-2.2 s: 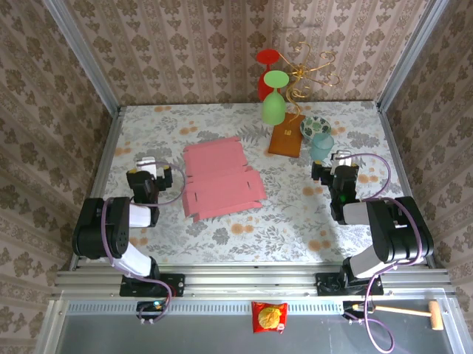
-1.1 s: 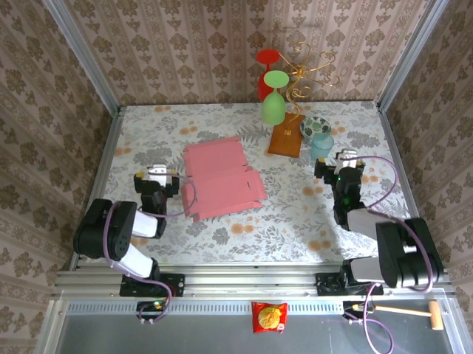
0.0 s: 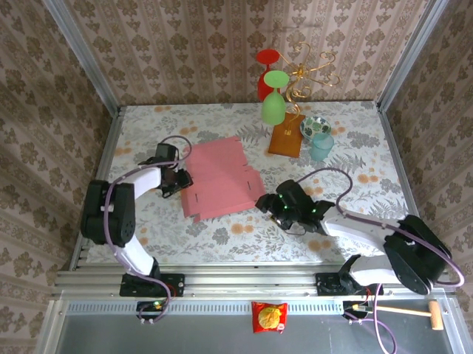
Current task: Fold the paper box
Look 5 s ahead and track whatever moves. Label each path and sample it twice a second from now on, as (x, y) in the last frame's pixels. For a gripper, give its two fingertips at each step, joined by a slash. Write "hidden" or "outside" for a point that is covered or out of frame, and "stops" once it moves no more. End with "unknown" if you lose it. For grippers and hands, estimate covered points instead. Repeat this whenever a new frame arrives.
pink and white paper box: (222, 179) (228, 177) (234, 175) (247, 161) (249, 166) (248, 174) (247, 181) stops
robot's left gripper: (181, 187)/(189, 184) (191, 186)/(198, 182) (196, 187)/(203, 184) (169, 158)/(182, 151) (194, 164)/(203, 159) (222, 181)/(227, 177) (217, 190)/(222, 185) (174, 157)/(179, 150) (196, 154)/(203, 145) (199, 151)/(206, 141) (205, 155)/(214, 144)
robot's right gripper: (259, 205)/(270, 216) (248, 203)/(255, 214) (252, 200)/(252, 201) (256, 167)/(256, 167) (266, 166)/(266, 167) (260, 146)/(260, 146) (247, 142)/(247, 142) stops

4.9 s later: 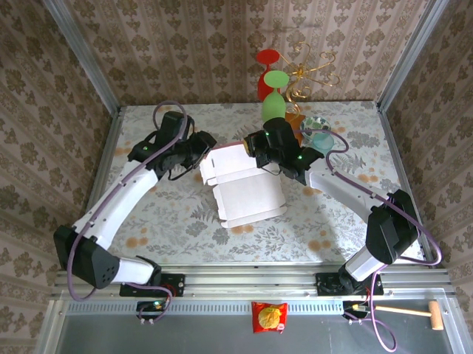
pink and white paper box: (243, 181) (244, 181) (245, 184) (240, 188) (235, 190) (234, 189) (234, 188) (234, 186) (235, 184) (237, 183) (238, 182)
robot's left gripper: (204, 154)/(213, 144) (211, 153)/(218, 144) (213, 153)/(217, 149) (214, 155)/(214, 154) (210, 155)/(210, 155) (210, 155)/(210, 155) (191, 158)/(195, 149) (180, 193)/(180, 193) (195, 187)/(195, 186) (205, 180)/(205, 179) (206, 179)/(207, 177)
robot's right gripper: (246, 141)/(246, 142) (246, 142)/(246, 142) (247, 144)/(247, 144) (248, 147)/(248, 151) (244, 144)/(244, 154) (243, 150)/(243, 152) (244, 151)/(244, 151) (246, 146)/(246, 147) (248, 145)/(248, 145) (248, 145)/(248, 145) (249, 141)/(249, 141)

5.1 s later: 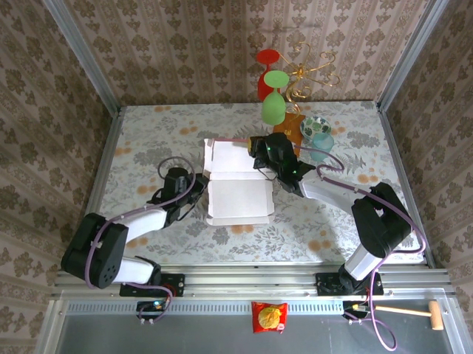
pink and white paper box: (239, 181) (239, 182) (242, 183) (247, 186) (251, 186) (253, 185) (253, 183) (253, 182) (253, 181) stops
robot's left gripper: (205, 181)/(207, 178) (184, 188)/(189, 181) (179, 187)/(183, 184) (198, 182)/(204, 183) (208, 180)/(214, 183) (217, 181)/(222, 184) (218, 179)/(225, 182) (217, 176)/(224, 179) (217, 175)/(223, 177) (217, 174)/(220, 175) (218, 170)/(218, 170)
robot's right gripper: (249, 140)/(249, 141) (244, 143)/(244, 143) (242, 147)/(242, 147) (243, 150)/(243, 150) (245, 150)/(245, 150) (243, 151)/(243, 151) (245, 150)/(245, 150) stops

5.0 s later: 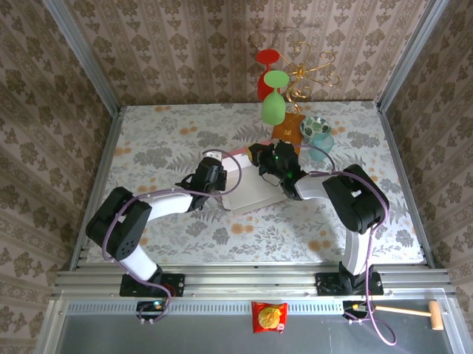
pink and white paper box: (251, 178) (250, 178) (248, 178) (244, 180) (238, 179) (237, 180) (237, 182) (234, 182) (233, 181) (234, 179) (237, 179)
robot's left gripper: (218, 170)/(218, 170) (216, 168)/(218, 169) (216, 167)/(216, 167) (212, 168)/(213, 168) (205, 169)/(205, 169) (204, 171)/(204, 171) (205, 171)/(205, 171) (205, 172)/(205, 172) (198, 169)/(198, 169) (199, 173)/(200, 173) (202, 174)/(202, 174)
robot's right gripper: (247, 148)/(247, 148) (246, 148)/(246, 148) (246, 148)/(246, 149) (244, 149)/(244, 156) (265, 139)/(265, 151) (266, 135)/(269, 143) (257, 145)/(262, 155) (254, 144)/(257, 153) (272, 151)/(275, 159) (273, 177)/(275, 181) (265, 166)/(268, 172)

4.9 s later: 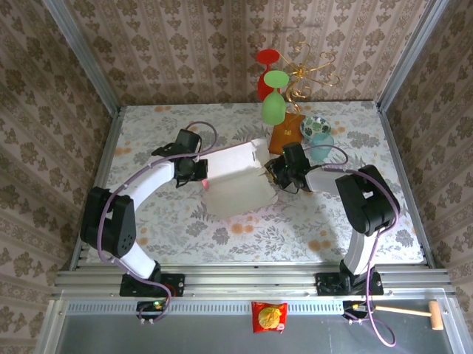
robot's left gripper: (202, 175)/(202, 175) (203, 174)/(204, 174) (204, 173)/(204, 173) (203, 175)/(204, 175) (206, 162)/(206, 162) (212, 167)/(212, 167) stops
robot's right gripper: (266, 168)/(269, 173) (262, 163)/(265, 168) (256, 162)/(259, 166) (252, 167)/(256, 170) (292, 125)/(297, 128) (286, 152)/(289, 153) (278, 159)/(281, 159) (273, 163)/(277, 162) (273, 165)/(277, 163) (281, 161)/(286, 160) (284, 155)/(288, 155)

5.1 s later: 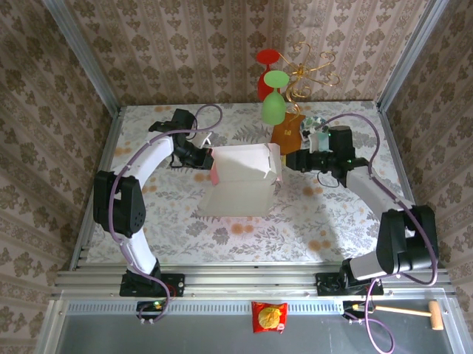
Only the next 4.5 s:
robot's right gripper: (282, 159)/(286, 158) (274, 164)/(277, 163) (269, 163)/(273, 162) (265, 163)/(271, 160) (265, 164)/(271, 162) (268, 160)/(269, 160) (271, 160)/(271, 160) (275, 162)/(275, 162) (274, 164)/(275, 164) (270, 166)/(271, 166)

